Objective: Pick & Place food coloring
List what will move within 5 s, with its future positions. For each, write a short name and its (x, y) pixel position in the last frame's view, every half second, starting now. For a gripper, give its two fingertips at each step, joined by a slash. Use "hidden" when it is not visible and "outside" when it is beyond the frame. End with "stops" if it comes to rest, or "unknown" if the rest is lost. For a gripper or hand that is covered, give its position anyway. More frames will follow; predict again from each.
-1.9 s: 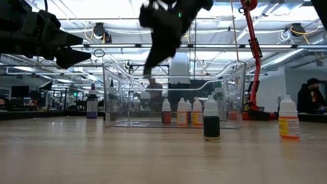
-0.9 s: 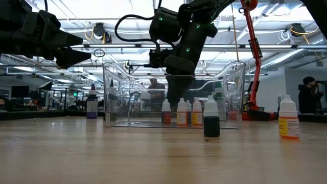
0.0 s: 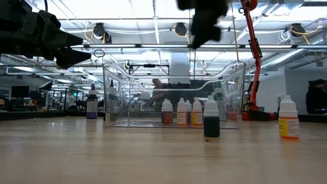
small yellow dye bottle: (289, 118) (289, 118) (289, 118) (289, 118) (288, 118) (287, 118) (280, 109) (250, 71) (198, 47) (170, 59) (171, 90)
robot's right gripper: (185, 40)/(187, 49) (268, 23)/(264, 36) (276, 63)/(266, 67) (306, 115)/(293, 111) (293, 114)/(281, 112) (287, 114)/(277, 112) (290, 126)/(285, 125) (252, 61)/(249, 63) outside (169, 64)/(169, 65) (173, 95)/(174, 95)

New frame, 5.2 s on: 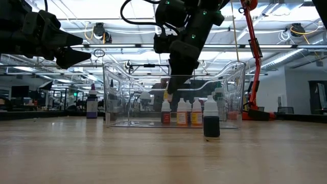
clear plastic bin: (174, 95) (174, 95) (174, 95) (174, 95) (170, 96) (167, 96) stops
small yellow dye bottle: (169, 92) (169, 84) (176, 89) (184, 101) (186, 105) (189, 109) (191, 111) stops
small orange dye bottle: (182, 112) (182, 112) (182, 112) (182, 112) (178, 112) (175, 112) stops
small yellow dye bottle: (197, 112) (197, 112) (197, 112) (196, 112) (193, 112) (189, 112) stops
small blue dye bottle: (188, 111) (188, 111) (188, 111) (188, 111) (185, 111) (182, 111) stops
robot's right gripper: (171, 93)/(172, 93) (169, 83)/(170, 83) (177, 88)/(177, 88) (184, 99)/(184, 99) (188, 106)/(188, 105) (184, 104)/(185, 104) (176, 64)/(178, 67) outside/(246, 18) outside/(316, 60) outside outside

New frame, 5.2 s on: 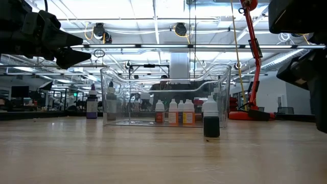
small green dye bottle: hidden hidden hidden (191, 17) (168, 69) (165, 100) (163, 107) (158, 111) (152, 115) (150, 117) (150, 117)
robot's right gripper: outside outside outside/(323, 107) (190, 11)/(189, 13) (165, 70)/(164, 71) (164, 99)/(163, 99) (164, 102)/(164, 102) (165, 102)/(165, 102) (160, 86)/(160, 87) (187, 55)/(180, 57) (211, 96)/(201, 95)

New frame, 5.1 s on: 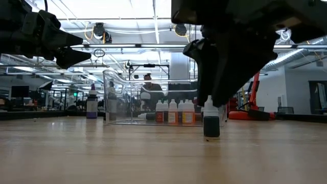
clear plastic bin: (166, 97) (170, 97) (175, 97) stops
small yellow dye bottle: (191, 111) (194, 111) (198, 111) stops
small dark dye bottle: (212, 118) (212, 118) (214, 116) (184, 50) (168, 40) (174, 95) (176, 108) (176, 110) stops
small red dye bottle: (159, 111) (163, 111) (167, 111) stops
small orange dye bottle: (173, 112) (177, 112) (183, 112) stops
small yellow dye bottle: (188, 112) (191, 112) (196, 112) stops
small blue dye bottle: (181, 111) (184, 111) (188, 111) stops
robot's right gripper: (213, 103)/(202, 101) (212, 112)/(202, 109) (214, 120)/(204, 117) (197, 60)/(192, 62) (159, 49)/(159, 50) (170, 96)/(170, 96) (171, 104)/(171, 103) (170, 99)/(171, 98) (181, 23)/(183, 30) outside/(190, 7) (208, 72)/(214, 73)

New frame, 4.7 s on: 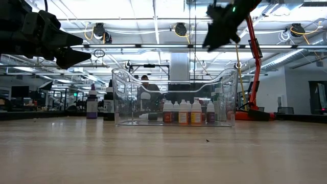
small yellow dye bottle: (198, 111) (198, 111) (198, 111) (198, 111) (198, 111) (198, 111) (198, 111) (195, 112) (191, 112) stops
large blue dye bottle: (215, 103) (215, 103) (215, 103) (215, 103) (206, 64) (206, 68) (207, 92) (211, 104) (214, 113) stops
small yellow dye bottle: (196, 112) (196, 112) (196, 112) (196, 112) (196, 112) (196, 112) (196, 112) (192, 112) (188, 112) stops
small purple dye bottle: (211, 111) (211, 111) (211, 111) (211, 111) (211, 111) (211, 111) (211, 111) (206, 111) (201, 111) stops
robot's right gripper: (199, 38)/(203, 41) (211, 84)/(217, 84) (211, 97)/(217, 96) (213, 100)/(217, 99) (203, 64)/(205, 64) (201, 52)/(202, 54) (204, 84)/(205, 84) (205, 92)/(206, 92) (202, 88)/(206, 89) (203, 62)/(208, 63) (216, 73)/(223, 74)

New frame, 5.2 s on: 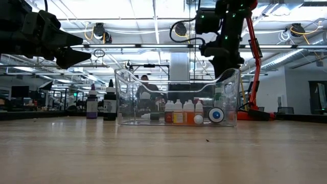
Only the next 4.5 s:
large blue dye bottle: (216, 115) (215, 115) (215, 115) (215, 115) (213, 115) (212, 115) (209, 115) stops
large green dye bottle: (220, 102) (220, 102) (222, 98) (224, 94) (220, 95) (216, 95) stops
robot's right gripper: (217, 79)/(223, 79) (218, 95)/(222, 94) (224, 96)/(227, 95) (221, 81)/(223, 79) (200, 49)/(201, 51) (209, 80)/(209, 79) (214, 89)/(214, 88) (211, 89)/(214, 89) (207, 54)/(211, 60) (224, 15)/(225, 25)

